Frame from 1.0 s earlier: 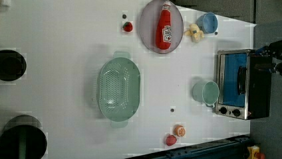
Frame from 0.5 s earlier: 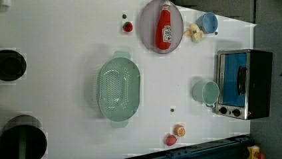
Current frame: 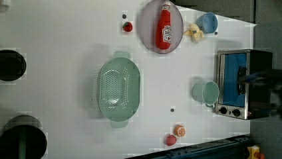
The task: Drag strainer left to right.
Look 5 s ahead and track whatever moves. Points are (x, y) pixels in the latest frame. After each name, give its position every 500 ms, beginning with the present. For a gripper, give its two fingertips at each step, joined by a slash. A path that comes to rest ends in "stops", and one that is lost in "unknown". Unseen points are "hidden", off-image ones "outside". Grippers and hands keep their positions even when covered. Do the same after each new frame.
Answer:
green plastic strainer: (119, 89) (119, 89) (119, 89) (119, 90) (120, 90) (121, 89) (128, 87) (144, 85) (160, 82) (173, 82) (179, 83)
robot gripper: (237, 81)/(248, 108) (151, 86)/(163, 113) (129, 85)/(137, 109) (116, 83)/(120, 105) (114, 83)/(117, 102) (115, 77)/(117, 98) (132, 78)/(133, 98) (147, 75)/(149, 94) (164, 72)/(165, 90) (177, 72)/(179, 90) (180, 73)/(184, 91)

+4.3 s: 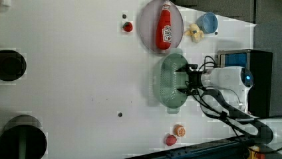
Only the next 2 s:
green plastic strainer: (171, 81) (177, 82) (182, 83) (187, 84) (187, 84)
robot gripper: (175, 71)/(177, 89) (179, 73)/(182, 90) (183, 74)/(188, 92) (186, 76)/(193, 93) (225, 76)/(232, 93)

